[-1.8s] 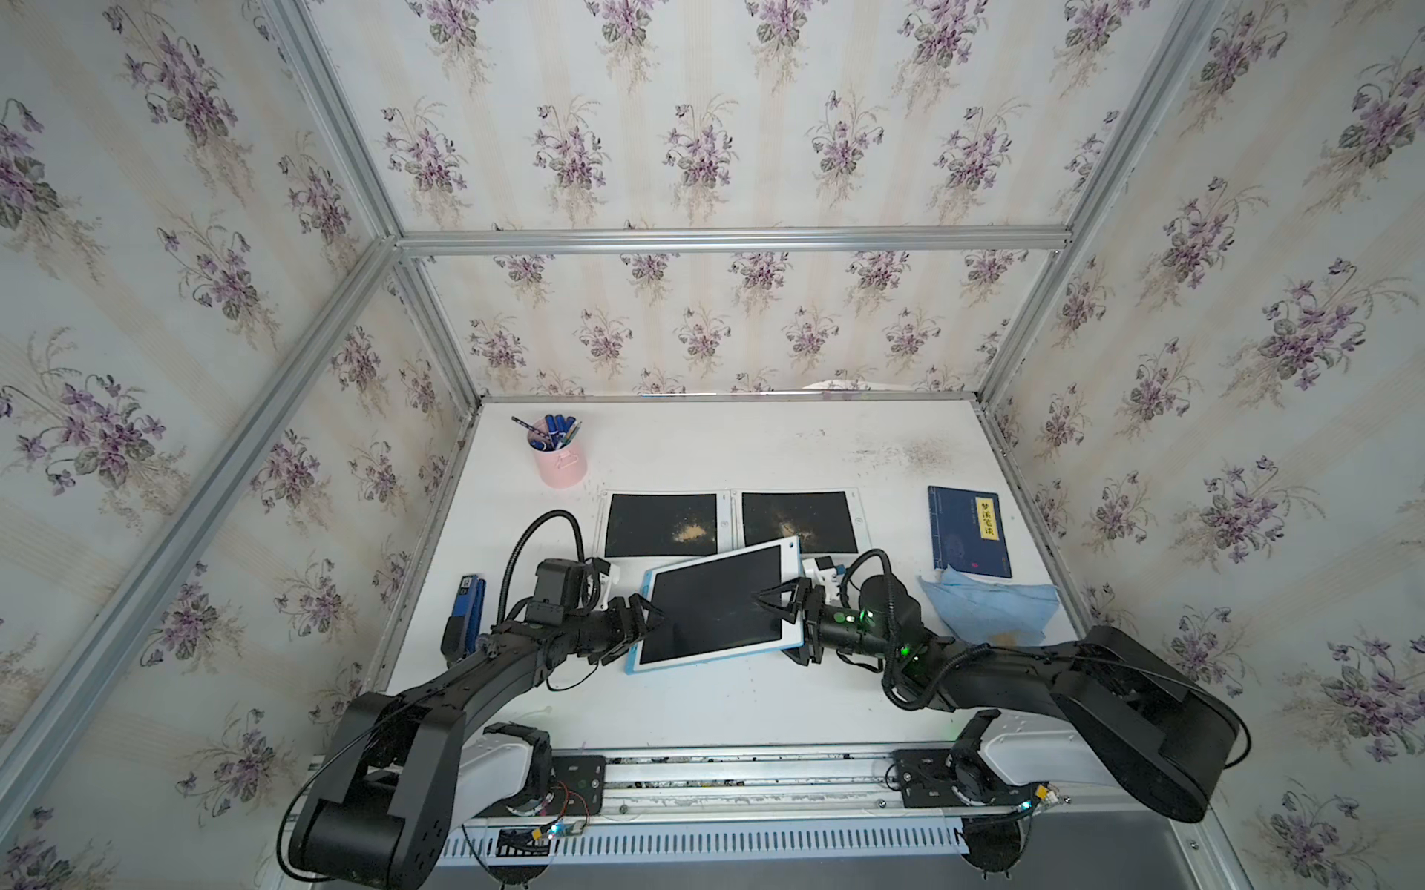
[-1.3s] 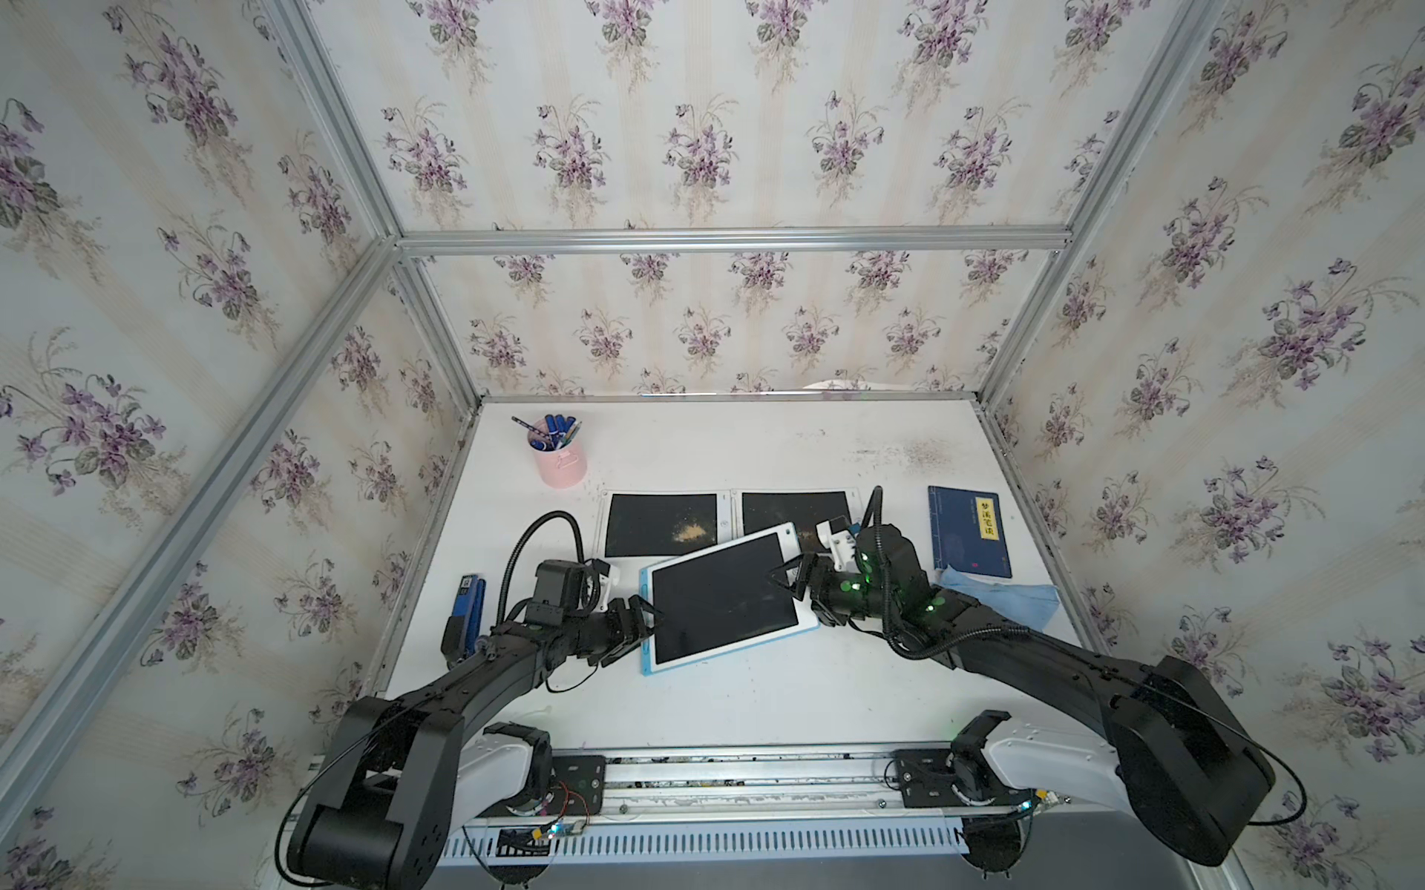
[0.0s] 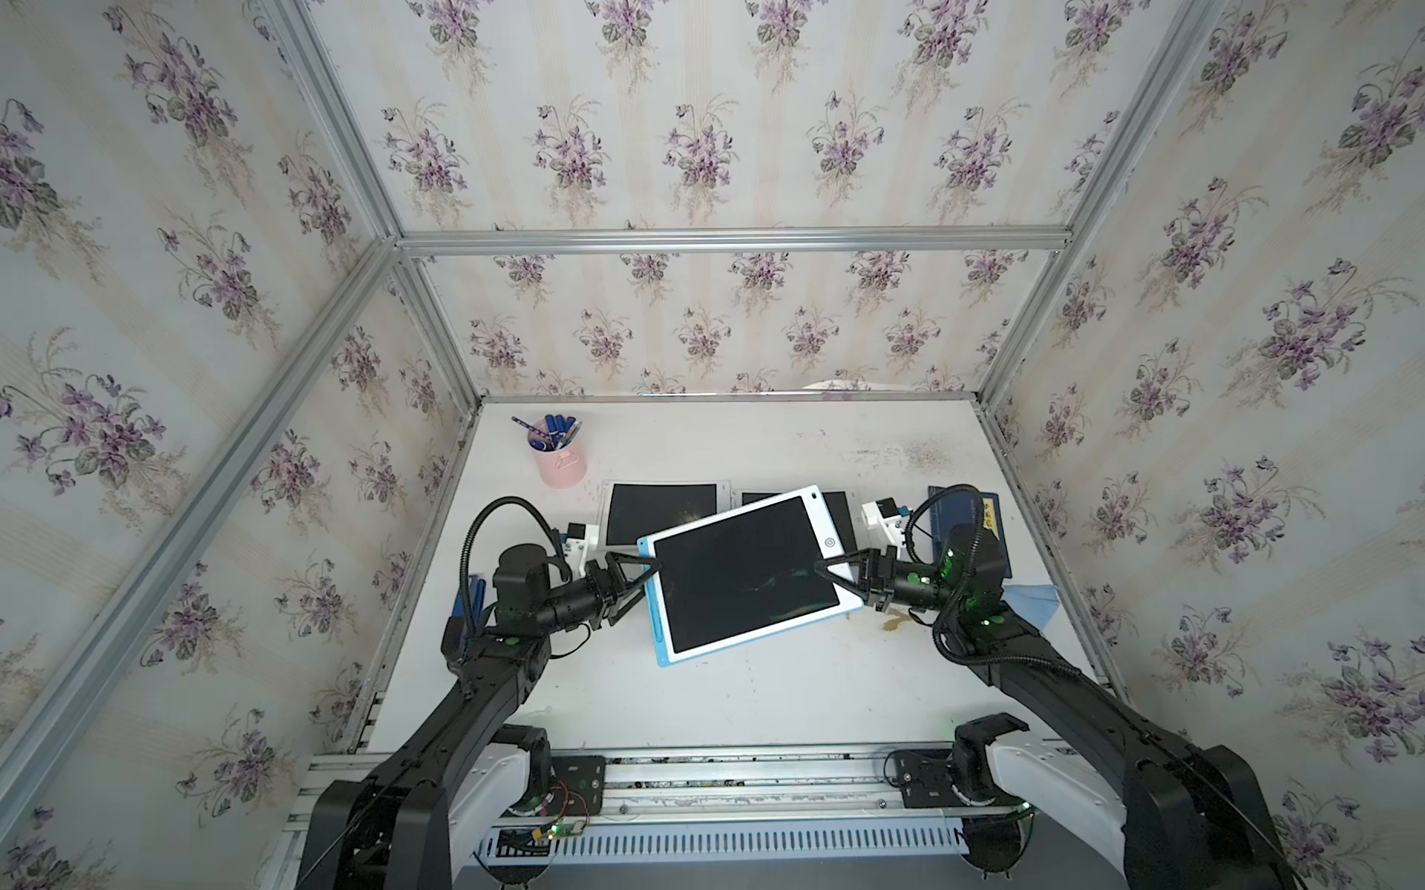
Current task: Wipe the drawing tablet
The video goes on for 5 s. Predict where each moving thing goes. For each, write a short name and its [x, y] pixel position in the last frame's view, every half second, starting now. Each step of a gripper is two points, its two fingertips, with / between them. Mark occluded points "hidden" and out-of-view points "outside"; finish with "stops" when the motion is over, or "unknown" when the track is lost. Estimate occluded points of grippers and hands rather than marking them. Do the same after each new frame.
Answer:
white and blue drawing tablet: [748, 574] [743, 576] [739, 568] [736, 559] [729, 570] [767, 585] [804, 588] [820, 586] [821, 624] [797, 674] [773, 677]
light blue cloth: [991, 616] [991, 616] [991, 616] [991, 616] [991, 616] [991, 616] [991, 616] [991, 616] [988, 612] [970, 578] [888, 567]
robot's left gripper: [649, 586]/[659, 565] [660, 578]/[665, 563] [666, 584]/[670, 572] [669, 577]/[670, 577] [667, 596]/[668, 595] [722, 595]/[724, 598] [736, 607]/[737, 611] [747, 606]/[748, 611] [736, 624]/[737, 629] [730, 692]/[729, 697] [722, 687]/[720, 690]
robot's right gripper: [816, 567]/[815, 568] [815, 573]/[815, 574] [811, 560]/[811, 561] [808, 554]/[807, 555] [835, 520]/[856, 539] [949, 541]/[985, 581] [976, 599]/[1010, 637] [974, 609]/[1014, 656] [980, 615]/[992, 630] [1006, 559]/[1009, 562] [858, 584]/[860, 585]

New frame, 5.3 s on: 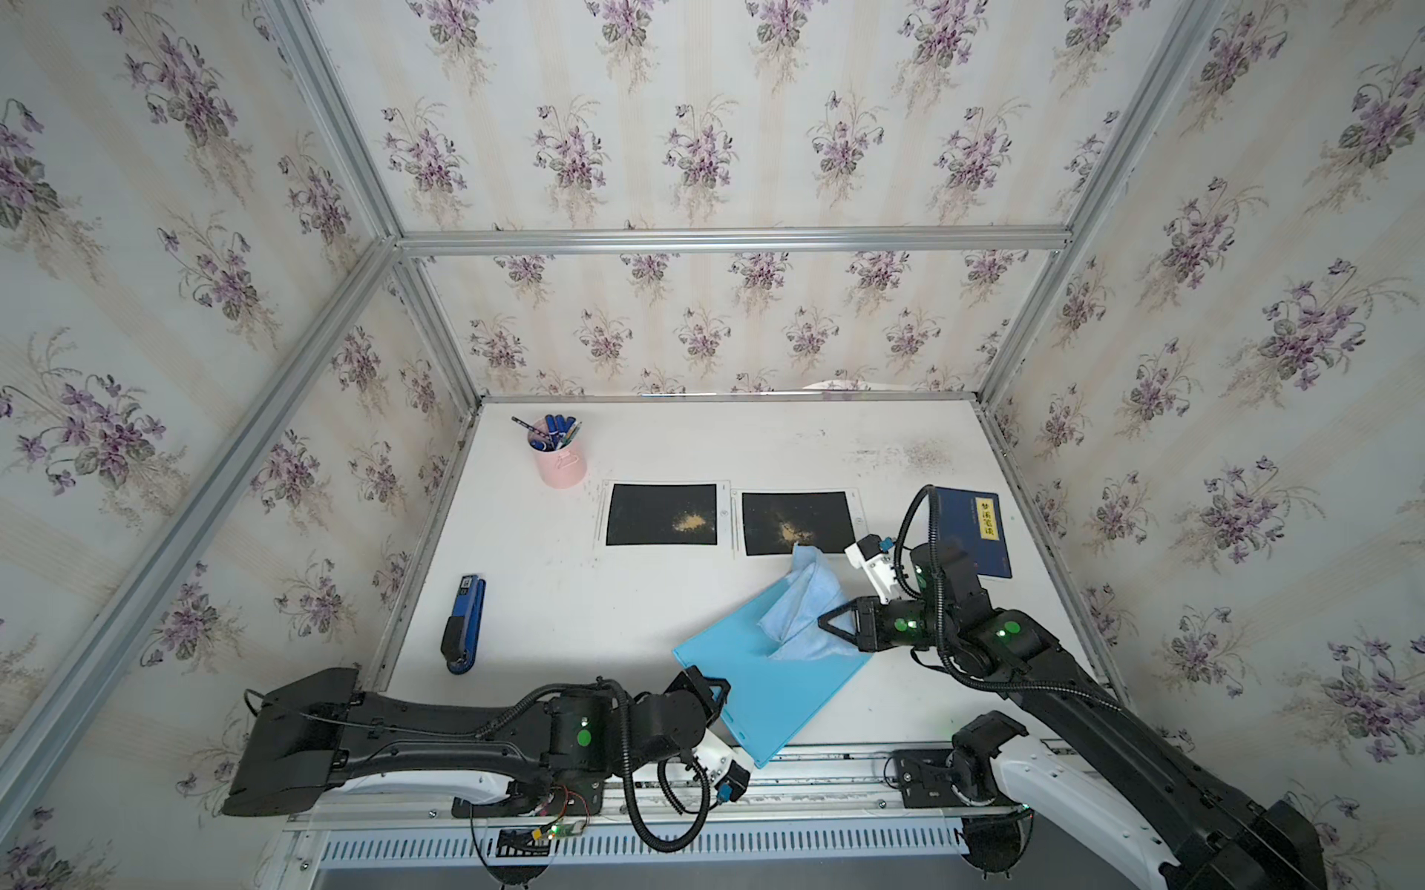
light blue cloth: [808, 607] [776, 613] [766, 612] [778, 609] [795, 605] [800, 625] [772, 673] [791, 665] [812, 619] [799, 604] [825, 621]
robot's right gripper: [820, 621]/[822, 621] [765, 644]/[766, 643] [789, 623]/[791, 622] [775, 639]/[777, 638] [778, 660]/[780, 659] [827, 635]/[830, 635] [766, 728]/[767, 727] [810, 680]/[812, 680] [839, 642]/[841, 643] [784, 599]/[787, 599] [829, 647]/[832, 647]

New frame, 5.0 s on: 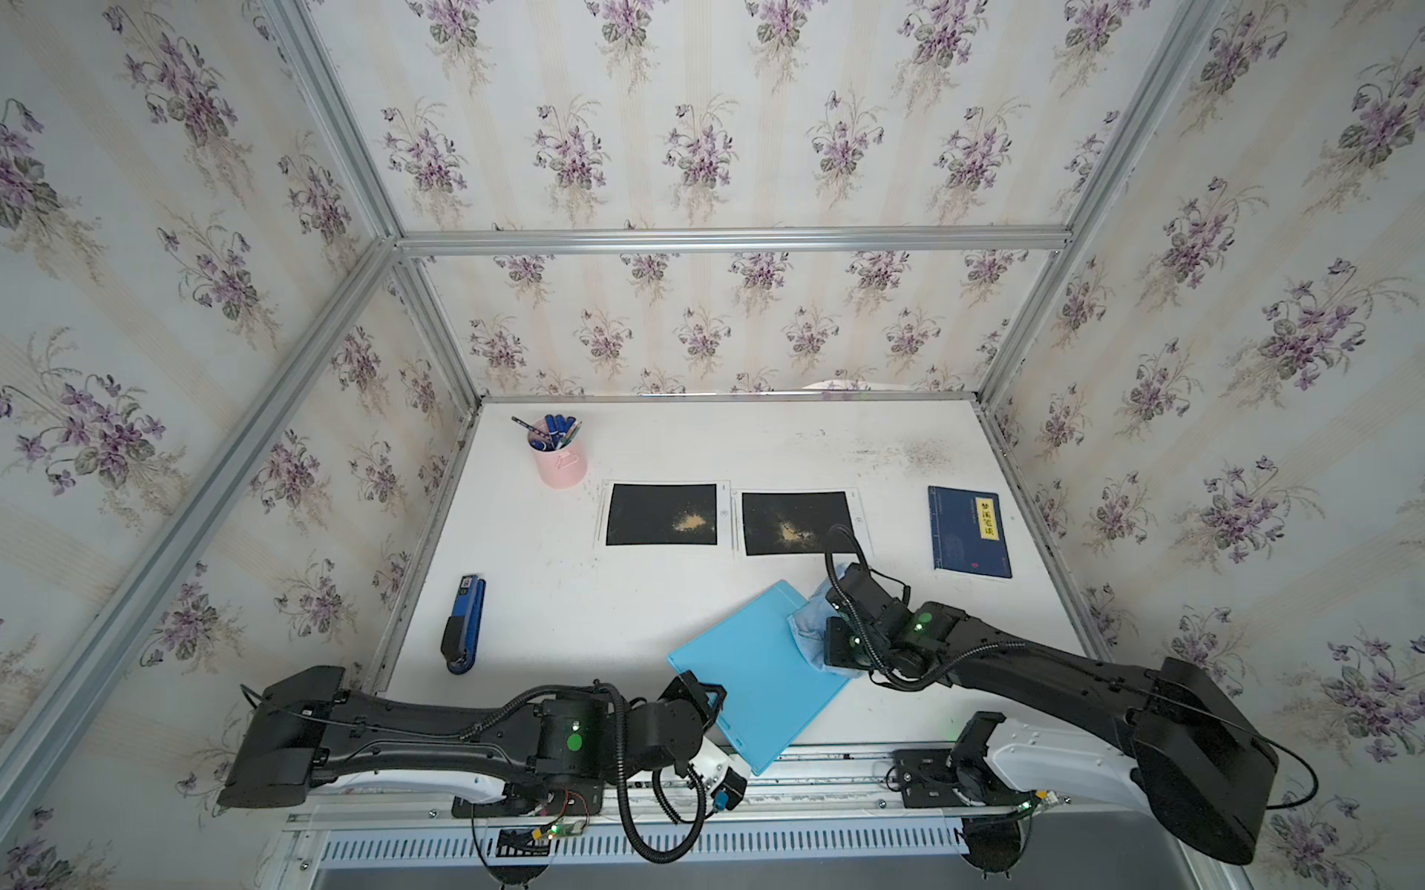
white and blue drawing tablet: [768, 674] [768, 672] [768, 672] [768, 673] [768, 675] [767, 676] [768, 676] [788, 634] [770, 565] [757, 587] [745, 607]
light blue cloth: [828, 623] [775, 587] [704, 630] [777, 620] [794, 650] [796, 665] [862, 647] [904, 561] [948, 530] [911, 538] [875, 549]
robot's left gripper: [722, 692]/[720, 694] [723, 691]/[721, 694] [723, 691]/[721, 694] [721, 692]/[719, 695] [722, 693]/[720, 696] [724, 692]/[722, 694] [724, 691]/[722, 693] [741, 643]/[741, 647] [722, 572]/[724, 576] [718, 580]/[719, 580] [691, 609]/[693, 609]
robot's right gripper: [829, 646]/[832, 647] [785, 593]/[788, 594] [708, 657]/[710, 656] [777, 640]/[780, 640] [811, 670]/[813, 670] [766, 719]/[768, 718] [872, 656]/[875, 657] [905, 574]/[908, 576] [943, 552]/[946, 554] [923, 560]/[926, 561] [859, 575]/[862, 575]

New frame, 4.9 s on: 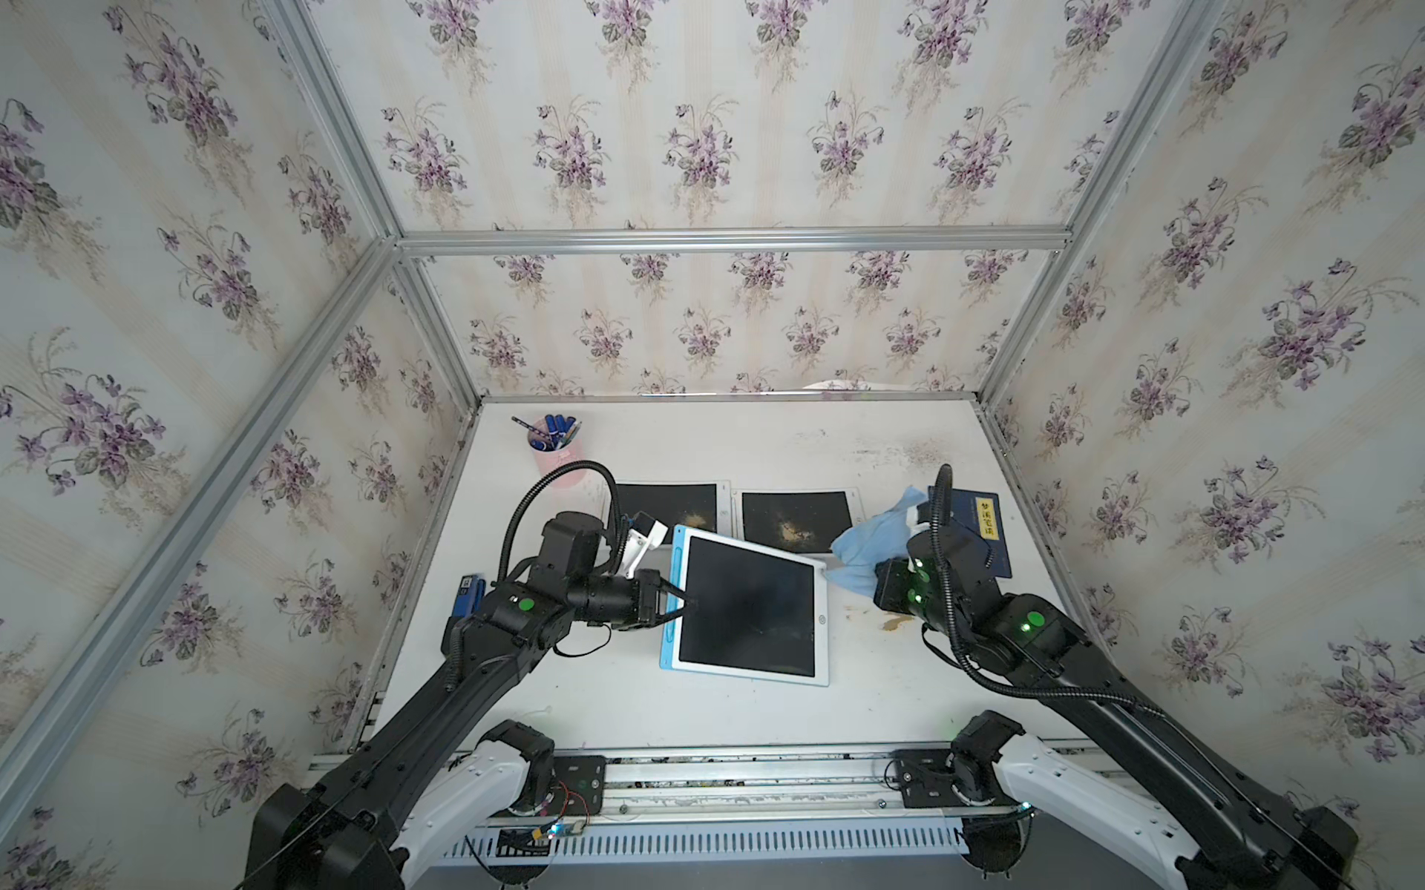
white and blue drawing tablet: [746, 605] [741, 614] [736, 623] [731, 630] [727, 624] [724, 618] [720, 609] [718, 589] [727, 574] [739, 560] [750, 548]
light blue cloth: [882, 545] [846, 566] [810, 586] [778, 622] [714, 642] [770, 592] [922, 560] [1002, 615] [996, 611] [1002, 627] [1011, 640]
robot's left gripper: [695, 604]/[697, 603] [682, 622]/[684, 621] [681, 623]/[683, 622] [675, 622]/[678, 622] [669, 624]/[671, 623] [665, 622]/[668, 621] [670, 609]/[672, 609] [670, 591]/[673, 590] [676, 577]/[678, 576] [682, 560]/[683, 560] [684, 558]/[685, 558]
robot's right gripper: [879, 567]/[882, 568] [809, 619]/[811, 619] [700, 592]/[702, 592] [797, 646]/[800, 646] [687, 672]/[689, 671] [765, 650]/[767, 650] [949, 549]/[951, 552] [1010, 629]/[1012, 633] [995, 579]/[1023, 636] [981, 577]/[1013, 632] [969, 561]/[989, 601]

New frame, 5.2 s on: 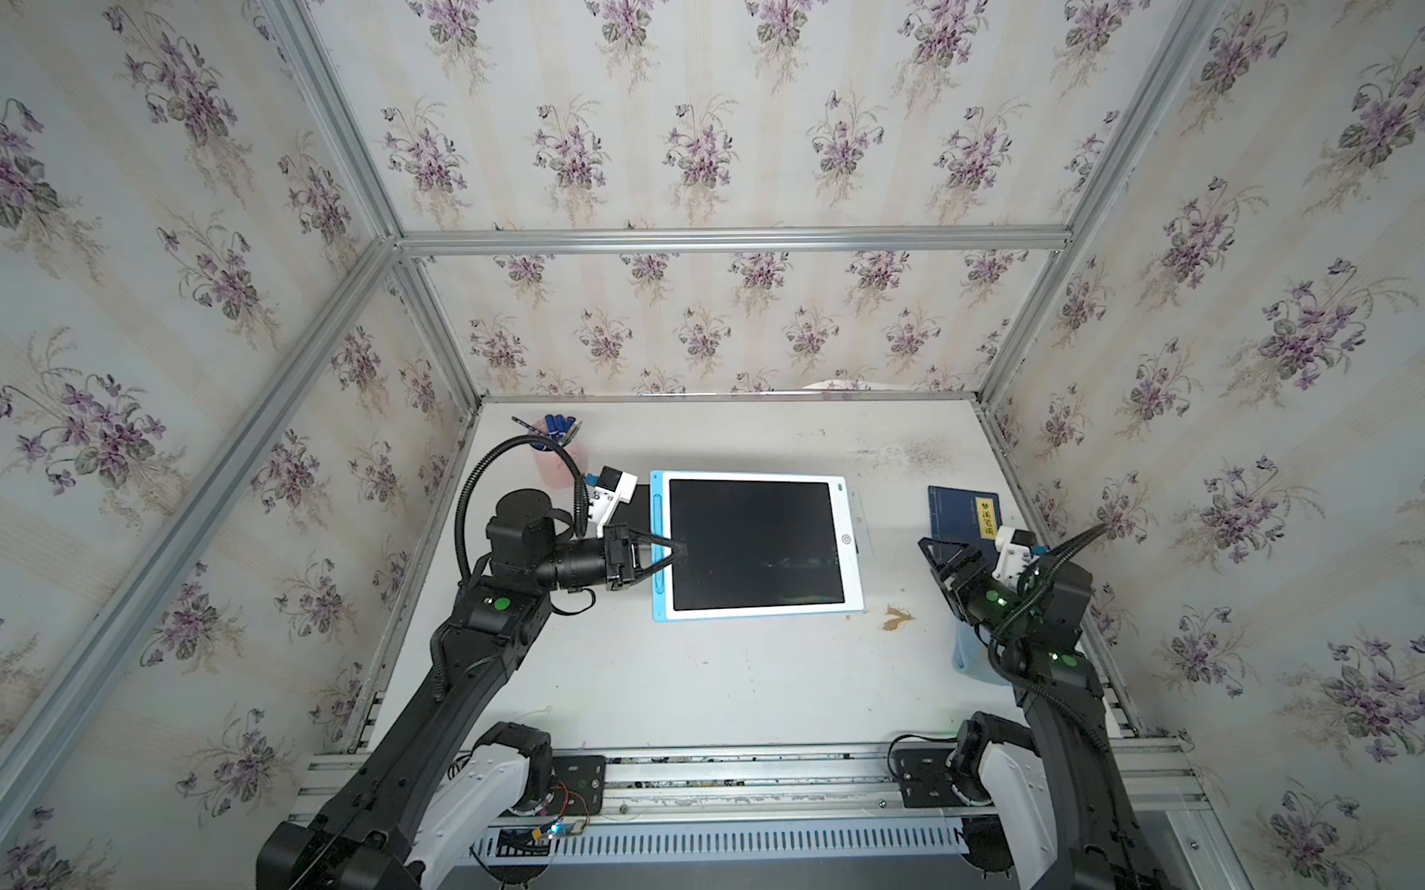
white and blue drawing tablet: [755, 543] [757, 546] [759, 547] [759, 548] [757, 550] [764, 530] [797, 442] [775, 394] [766, 421] [755, 443] [755, 440]
robot's left gripper: [685, 550]/[686, 550] [683, 551]/[683, 550] [683, 554]/[683, 554] [682, 555]/[682, 554] [678, 555]/[680, 553] [673, 554]/[679, 551] [638, 552]/[668, 542] stops
robot's right gripper: [922, 542]/[932, 567] [859, 549]/[857, 547] [856, 533]/[855, 532] [856, 537]/[855, 536] [854, 542]/[854, 542] [856, 538]/[856, 538] [879, 425]/[880, 426] [841, 373]/[841, 374] [823, 400]/[823, 402] [815, 430]/[815, 431] [818, 433]/[818, 434]

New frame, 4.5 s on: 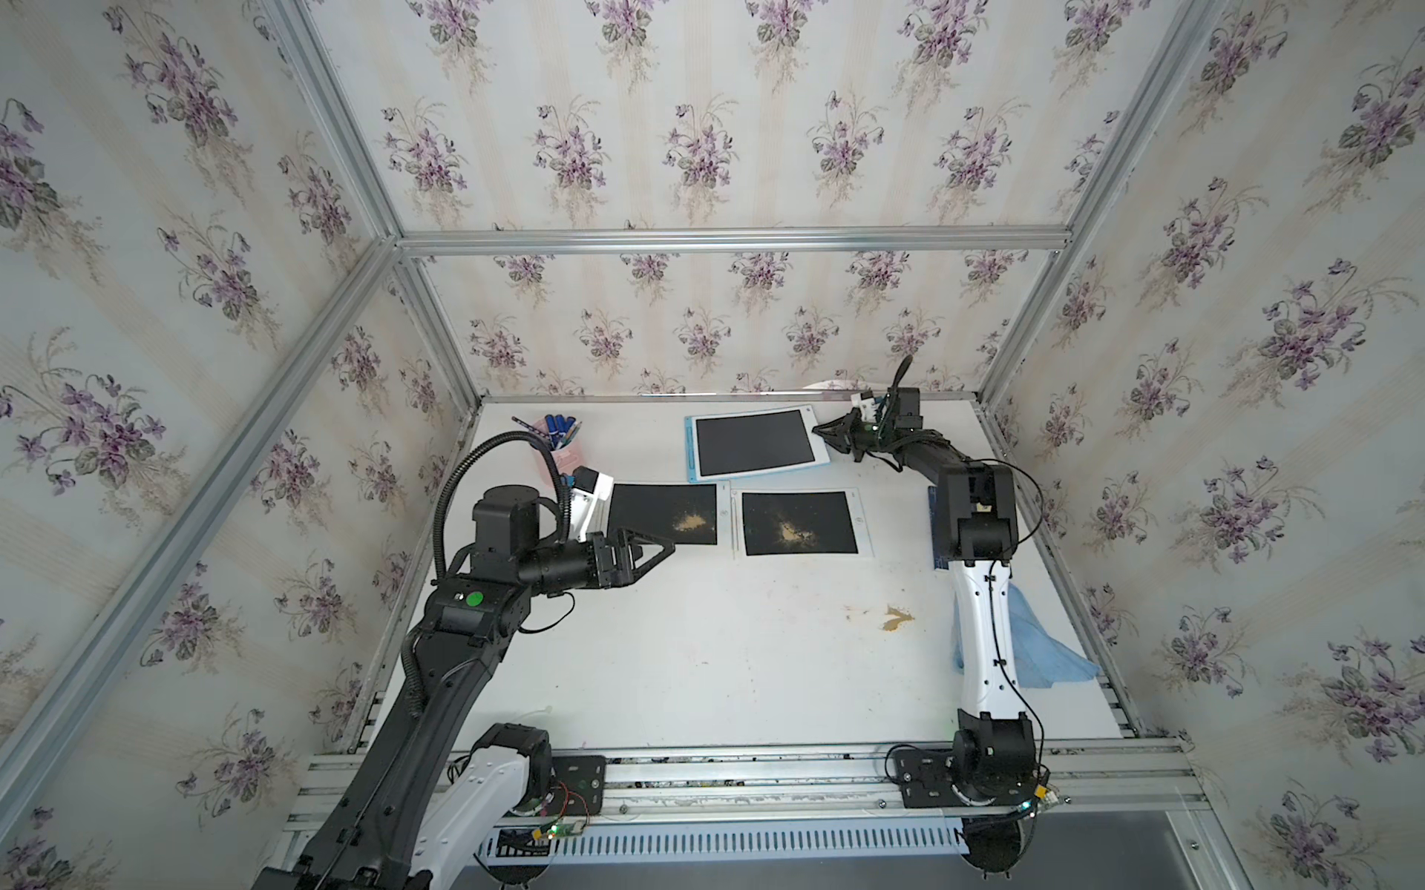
white drawing tablet with stained screen: [799, 523] [799, 523] [799, 523] [799, 523] [799, 523] [799, 523] [799, 523] [800, 534] [802, 553] [804, 572] [811, 587]
robot's left gripper: [642, 549]/[672, 545] [638, 552]/[668, 548] [637, 554]/[668, 550] [658, 558]/[686, 543] [679, 570]/[709, 551] [676, 570]/[708, 552] [673, 571]/[706, 555] [669, 582]/[703, 566] [668, 587]/[702, 571] [672, 593]/[705, 577] [690, 609]/[720, 591]
robot's right gripper: [815, 430]/[815, 431] [818, 433]/[818, 434] [816, 421]/[823, 437] [837, 408]/[853, 422] [788, 442]/[807, 446] [778, 473]/[800, 475] [777, 480]/[799, 479] [770, 495]/[793, 493] [774, 516]/[797, 515] [762, 535]/[786, 532] [813, 505]/[841, 510]

